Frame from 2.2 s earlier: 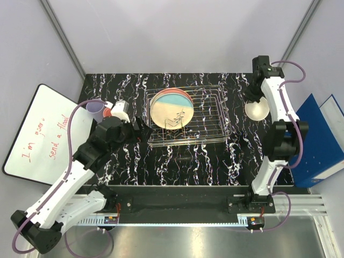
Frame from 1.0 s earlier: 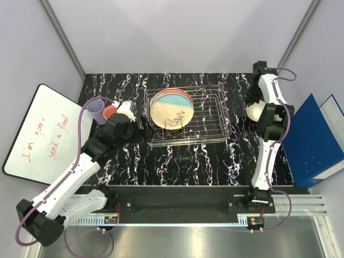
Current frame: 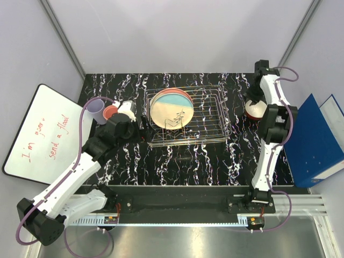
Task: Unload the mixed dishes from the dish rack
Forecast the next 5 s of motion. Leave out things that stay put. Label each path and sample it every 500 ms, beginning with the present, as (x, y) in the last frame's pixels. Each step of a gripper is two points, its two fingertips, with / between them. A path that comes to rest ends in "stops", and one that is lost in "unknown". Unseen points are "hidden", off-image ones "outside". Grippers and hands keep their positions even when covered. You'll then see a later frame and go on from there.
cream and blue plate: (172, 111) (172, 111) (172, 111) (172, 111) (172, 111) (171, 111) (170, 109) (172, 110) (174, 110) (174, 106) (174, 102)
robot's left gripper: (138, 132)/(155, 131) (137, 119)/(155, 118) (143, 103)/(161, 101) (141, 104)/(160, 102) (141, 111)/(159, 109) (141, 112)/(159, 111) (141, 113)/(159, 112) (144, 115)/(161, 113) (144, 114)/(162, 112) (144, 113)/(161, 112) (142, 111)/(160, 109)
robot's right gripper: (247, 101)/(251, 105) (246, 70)/(251, 76) (206, 90)/(214, 93) (197, 98)/(202, 98) (186, 102)/(191, 101) (185, 102)/(188, 100) (186, 101)/(186, 101) (188, 103)/(188, 103) (190, 103)/(190, 103) (191, 99)/(191, 99) (194, 89)/(194, 89)

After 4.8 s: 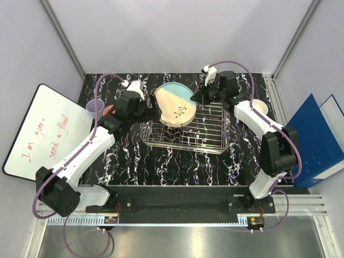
cream and blue plate: (175, 104) (174, 100) (174, 95) (173, 91) (170, 87) (168, 88) (169, 89) (170, 90) (153, 73) (139, 61) (137, 69)
robot's left gripper: (143, 113)/(160, 111) (142, 110)/(159, 108) (139, 106)/(157, 103) (138, 105)/(153, 101) (145, 102)/(155, 99) (154, 97)/(156, 97) (157, 96)/(158, 96) (157, 97)/(157, 97) (137, 76)/(137, 75) (132, 63)/(132, 62) (128, 68)/(129, 66)
robot's right gripper: (192, 97)/(193, 97) (194, 87)/(194, 87) (194, 89)/(194, 89) (194, 86)/(194, 86) (193, 83)/(193, 83) (191, 86)/(191, 86) (192, 84)/(192, 84) (186, 83)/(195, 82) (199, 71)/(211, 72) (202, 86)/(215, 85) (201, 95)/(214, 95)

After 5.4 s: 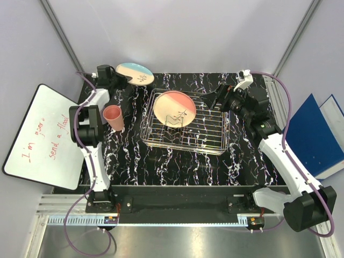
cream and blue plate: (135, 74) (137, 78) (139, 80) (139, 80) (139, 80) (141, 79) (145, 76) (139, 62) (134, 45) (132, 45) (133, 50)
robot's left gripper: (129, 79)/(130, 77) (130, 79)/(131, 77) (134, 84)/(134, 82) (134, 85)/(135, 83) (135, 85)/(135, 83) (135, 84)/(136, 83) (140, 83)/(141, 81) (135, 69)/(135, 67) (128, 51)/(128, 50) (125, 53)/(125, 51) (125, 57)/(125, 55)
robot's right gripper: (201, 96)/(214, 96) (201, 96)/(214, 96) (201, 97)/(214, 98) (201, 98)/(214, 98) (201, 99)/(214, 100) (201, 99)/(214, 99) (201, 98)/(214, 99) (202, 99)/(216, 99) (213, 101)/(229, 108) (223, 110)/(240, 118) (221, 119)/(236, 124)

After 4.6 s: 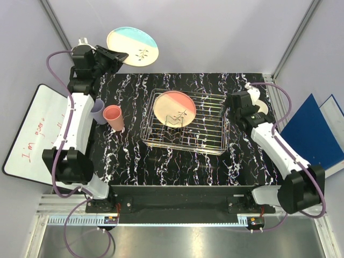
cream and blue plate: (133, 47) (133, 51) (134, 54) (134, 59) (139, 73) (146, 87) (152, 110) (159, 135) (162, 142) (165, 139) (167, 136)
cream and pink plate: (175, 109) (173, 107) (172, 100) (176, 87) (182, 76) stops
wire dish rack: (185, 121) (183, 119) (182, 113) (185, 100) (191, 89) stops
robot's left gripper: (125, 55)/(126, 53) (125, 59)/(125, 57) (126, 63)/(126, 61) (126, 66)/(127, 64) (130, 81)/(131, 79) (135, 92)/(136, 91) (143, 119)/(144, 118) (149, 144)/(150, 143) (152, 146)/(153, 145) (155, 143)/(156, 142) (157, 141)/(158, 140)
robot's right gripper: (224, 112)/(241, 119) (224, 120)/(230, 122) (224, 117)/(224, 117) (226, 100)/(226, 100) (230, 92)/(230, 92) (222, 78)/(237, 86) (220, 57)/(237, 66) (208, 96)/(223, 100) (205, 103)/(220, 108) (206, 109)/(220, 113) (206, 112)/(220, 116)

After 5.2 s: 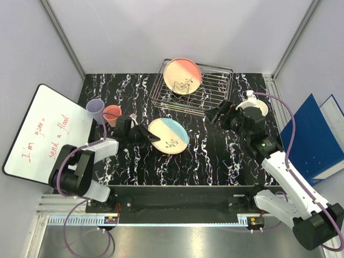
cream and blue plate: (168, 136) (180, 134) (184, 135) (185, 136) (185, 139) stops
robot's left gripper: (158, 141)/(159, 140) (169, 140)/(170, 139) (173, 141)/(174, 139) (172, 146)/(176, 141) (164, 154)/(173, 147) (157, 157)/(169, 152) (158, 122)/(170, 122) (154, 125)/(167, 127) (155, 130)/(167, 131) (157, 132)/(169, 133) (157, 133)/(170, 134)
robot's right gripper: (206, 111)/(220, 116) (206, 113)/(220, 118) (206, 115)/(220, 119) (207, 116)/(221, 120) (207, 118)/(221, 123) (204, 114)/(219, 118) (201, 69)/(217, 73) (200, 72)/(215, 72) (193, 76)/(206, 75) (194, 77)/(198, 76) (192, 79)/(193, 79)

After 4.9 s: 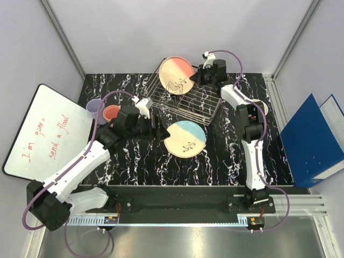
cream and pink plate: (177, 75) (177, 76) (178, 76) (182, 66) (185, 54) (189, 56) (193, 78) (191, 91) (187, 98) (186, 101) (185, 110)
robot's left gripper: (157, 133)/(169, 134) (158, 133)/(171, 134) (159, 134)/(171, 135) (159, 135)/(171, 135) (158, 131)/(170, 131) (148, 112)/(160, 107) (156, 107)/(159, 104) (162, 107)/(166, 107) (172, 100)/(175, 99) (175, 99)/(175, 99) (175, 109)/(175, 108)
robot's right gripper: (192, 78)/(193, 78) (193, 79)/(193, 79) (194, 78)/(195, 78) (198, 69)/(198, 69) (201, 61)/(201, 61) (207, 60)/(208, 61) (213, 90)/(213, 90) (211, 104)/(211, 104) (207, 106)/(207, 106) (206, 110)/(206, 110) (202, 108)/(209, 112)

